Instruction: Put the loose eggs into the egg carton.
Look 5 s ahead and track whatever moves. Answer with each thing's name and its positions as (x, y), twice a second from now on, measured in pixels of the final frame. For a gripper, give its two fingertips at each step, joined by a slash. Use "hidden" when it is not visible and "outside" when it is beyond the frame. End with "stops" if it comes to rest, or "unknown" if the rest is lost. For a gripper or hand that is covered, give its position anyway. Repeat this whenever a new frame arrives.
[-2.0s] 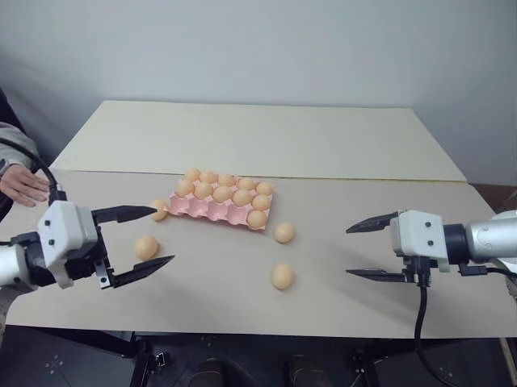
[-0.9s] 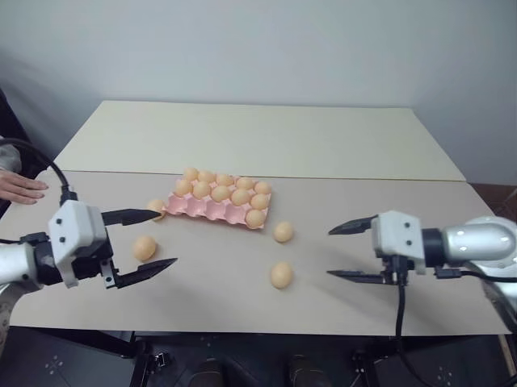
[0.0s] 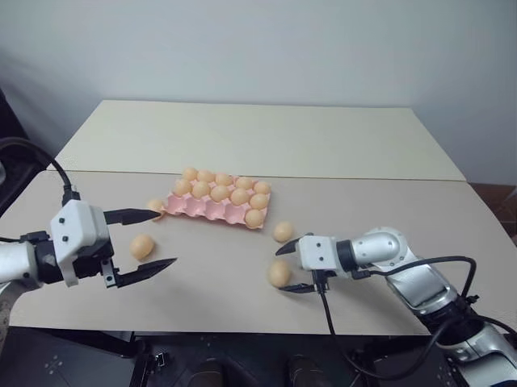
brown egg: (279, 273) (280, 274) (270, 258) (234, 211) (228, 213) stops
brown egg: (283, 232) (281, 231) (279, 231) (277, 231) (274, 231) (271, 231) (275, 231) (277, 231) (278, 231) (278, 231) (267, 218)
brown egg: (142, 247) (144, 247) (140, 249) (138, 250) (135, 252) (132, 253) (135, 252) stops
brown egg: (155, 210) (155, 210) (150, 211) (149, 211) (145, 213) (142, 214) (146, 213) stops
pink egg carton: (219, 201) (219, 201) (215, 202) (214, 202) (211, 202) (208, 202) (211, 202) stops
left gripper: (162, 214)/(177, 259) (162, 217)/(179, 260) (152, 224)/(169, 267) (131, 239)/(150, 281) (130, 238)/(149, 280) (131, 238)/(150, 280) (139, 235)/(157, 276) (147, 231)/(164, 273) (150, 231)/(167, 273) (151, 233)/(169, 275) (148, 238)/(166, 279)
right gripper: (275, 254)/(278, 288) (271, 261)/(273, 289) (261, 247)/(263, 272) (229, 199)/(228, 223) (224, 191)/(224, 221) (219, 185)/(220, 219) (280, 199)/(275, 235) (330, 210)/(321, 246) (289, 211)/(280, 243) (274, 217)/(268, 242) (264, 208)/(259, 228)

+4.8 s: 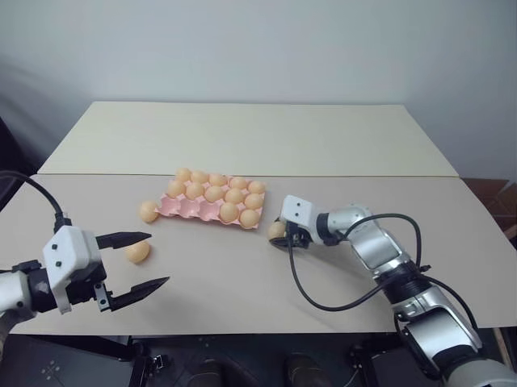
brown egg: (278, 231) (251, 199) (216, 194) hidden hidden (204, 210) (205, 209) (207, 209) (208, 209) stops
brown egg: (137, 251) (134, 252) (133, 253) (131, 254) (132, 253) (135, 252) (136, 251) (138, 250) (139, 249) (150, 248) (182, 204)
left gripper: (152, 235)/(170, 277) (141, 242)/(160, 283) (137, 248)/(157, 286) (137, 250)/(158, 288) (137, 249)/(159, 287) (120, 252)/(146, 287) (115, 234)/(146, 257) (120, 228)/(152, 244) (132, 240)/(161, 252) (145, 239)/(168, 248) (176, 195)/(198, 205)
right gripper: (274, 222)/(269, 240) (248, 187)/(244, 209) (213, 181)/(211, 204) (191, 186)/(193, 217) (187, 181)/(192, 217) (264, 209)/(263, 248) (272, 215)/(269, 253) (280, 218)/(275, 255) (287, 215)/(279, 251) (287, 213)/(279, 248) (289, 209)/(278, 244)

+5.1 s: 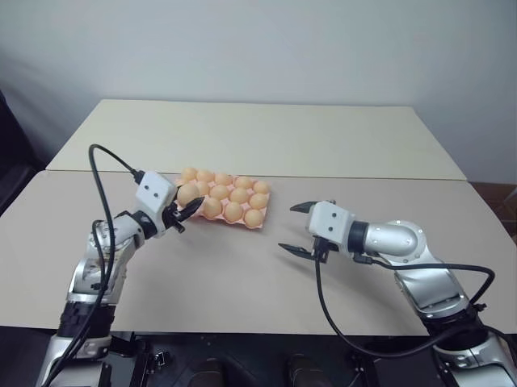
brown egg: (188, 195) (195, 196) (192, 204) (194, 204) (194, 204) (193, 204) (194, 203) (197, 200) stops
brown egg: hidden hidden hidden (157, 209) (157, 209) (155, 209) (156, 209) (160, 209) (153, 213) (155, 208) (152, 219)
left gripper: (183, 186)/(204, 197) (188, 188)/(209, 196) (185, 175)/(209, 189) (147, 223)/(174, 244) (110, 223)/(144, 240) (125, 210)/(155, 227) (146, 201)/(172, 216) (159, 198)/(179, 209) (145, 208)/(164, 219) (149, 214)/(158, 217) (140, 213)/(163, 228)
right gripper: (289, 209)/(278, 244) (294, 206)/(282, 240) (295, 206)/(283, 240) (295, 207)/(284, 242) (292, 207)/(281, 242) (293, 210)/(282, 245) (296, 209)/(285, 245) (301, 210)/(288, 246) stops

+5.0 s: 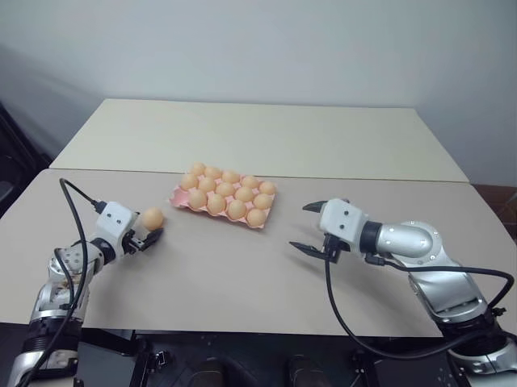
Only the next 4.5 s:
brown egg: (152, 219) (153, 217) (153, 217) (158, 214) (160, 194) (174, 186) (182, 194) stops
left gripper: (140, 213)/(163, 228) (141, 206)/(169, 223) (151, 201)/(178, 212) (160, 204)/(174, 211) (166, 181)/(180, 190) (178, 174)/(191, 183) (174, 172)/(197, 188) (166, 183)/(192, 203) (159, 196)/(184, 222) (153, 207)/(178, 236)
right gripper: (302, 209)/(289, 242) (302, 207)/(289, 241) (303, 207)/(290, 240) (305, 207)/(292, 240) (301, 202)/(286, 238) (304, 202)/(288, 237) (307, 202)/(291, 236) (313, 201)/(297, 236) (320, 200)/(304, 236) (325, 199)/(310, 235)

